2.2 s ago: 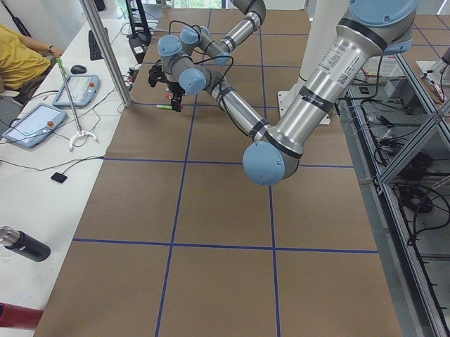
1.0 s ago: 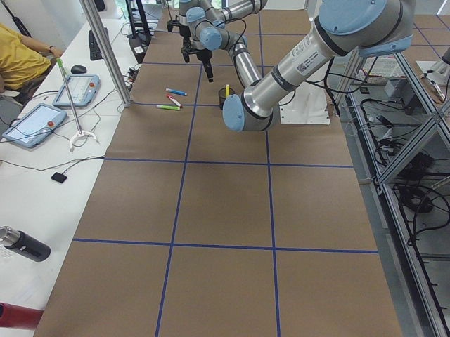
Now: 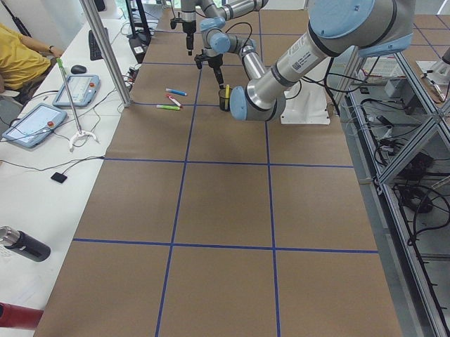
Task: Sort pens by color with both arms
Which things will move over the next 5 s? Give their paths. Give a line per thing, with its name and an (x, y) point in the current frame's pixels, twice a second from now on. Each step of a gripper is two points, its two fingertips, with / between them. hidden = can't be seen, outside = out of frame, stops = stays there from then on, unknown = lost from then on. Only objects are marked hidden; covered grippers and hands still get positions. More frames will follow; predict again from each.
robot's left gripper: (222, 89)/(219, 82) (224, 90)/(222, 85) (225, 90)/(224, 86) (228, 90)/(226, 87) (228, 90)/(227, 88) (228, 88)/(228, 88) (230, 89)/(228, 84) (231, 90)/(230, 85) (232, 90)/(231, 86) stops

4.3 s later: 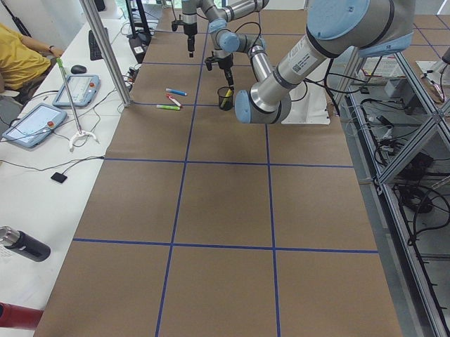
yellow highlighter pen: (227, 98) (227, 98) (227, 98) (226, 96) (223, 87) (208, 90) (189, 96) (171, 102) (164, 107) (160, 112) (159, 114)
robot's left gripper: (232, 91)/(231, 87) (233, 92)/(232, 88) (234, 91)/(233, 89) (234, 90)/(233, 88) (233, 81)/(232, 79) (225, 74)/(226, 72) (205, 83)/(206, 81) (180, 101)/(181, 99) (165, 109)/(166, 106) (163, 110)/(165, 106) (163, 109)/(168, 98)

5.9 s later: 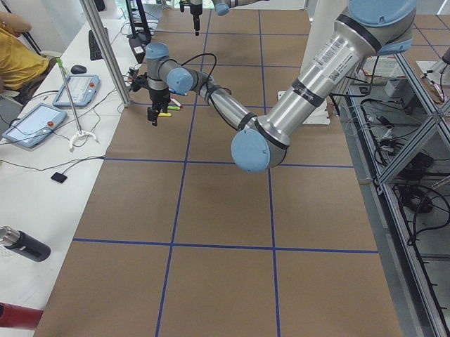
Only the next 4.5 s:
robot's left gripper: (155, 126)/(165, 114) (137, 169)/(152, 154) (138, 214)/(153, 193) (157, 243)/(170, 219) (168, 240)/(177, 215) (168, 234)/(178, 209) (173, 235)/(182, 210) stops
robot's right gripper: (197, 36)/(196, 30) (206, 13)/(204, 7) outside outside outside stops

